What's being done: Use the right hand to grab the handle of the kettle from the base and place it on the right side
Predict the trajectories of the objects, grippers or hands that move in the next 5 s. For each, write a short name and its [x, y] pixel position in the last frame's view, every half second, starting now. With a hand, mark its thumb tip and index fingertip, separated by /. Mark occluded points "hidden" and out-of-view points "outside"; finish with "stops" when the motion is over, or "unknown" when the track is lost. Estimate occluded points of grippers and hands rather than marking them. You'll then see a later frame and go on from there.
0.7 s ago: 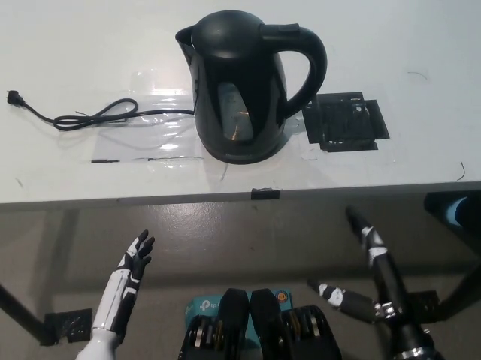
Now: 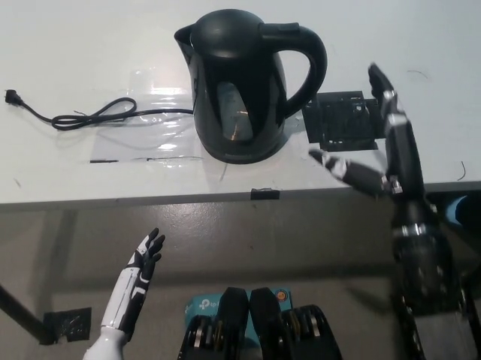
black electric kettle: [245, 85] [245, 85] [245, 85] [245, 85] [244, 84] [243, 82] [246, 68] [270, 33] [320, 2] [364, 13] [357, 36]
left robot hand: [159, 256]/[156, 229] [161, 259]/[158, 233] [160, 262]/[157, 235] [160, 263]/[157, 236] [160, 263]/[156, 236] [160, 263]/[156, 236] [159, 266]/[156, 240] [159, 272]/[156, 245] [159, 273]/[157, 247] stops
right robot hand: [310, 152]/[372, 65] [302, 106]/[351, 25] [295, 85]/[344, 9] [289, 70]/[340, 0] [285, 54]/[329, 0] [289, 41]/[297, 1] [295, 36]/[294, 6] [337, 22]/[341, 7] [401, 0]/[407, 0] [423, 2]/[430, 0] [410, 17]/[423, 0]

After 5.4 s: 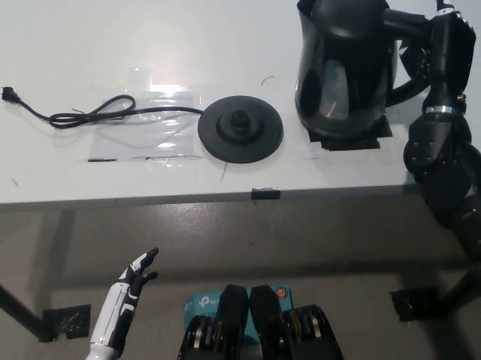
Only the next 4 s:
black electric kettle: [353, 62] [368, 61] [359, 70] [354, 70] [351, 70] stops
left robot hand: [156, 274]/[157, 249] [156, 274]/[156, 249] [156, 275]/[156, 248] [157, 276]/[157, 249] [158, 276]/[156, 249] [155, 275]/[153, 247] [152, 266]/[145, 236] [153, 244]/[149, 217] [153, 244]/[148, 217]
right robot hand: [401, 39]/[423, 0] [418, 39]/[440, 0] [406, 53]/[436, 0] [394, 81]/[425, 29] [380, 122]/[419, 77] [401, 129]/[434, 72] [404, 164]/[460, 97] [322, 267]/[376, 185] [310, 283]/[347, 204]

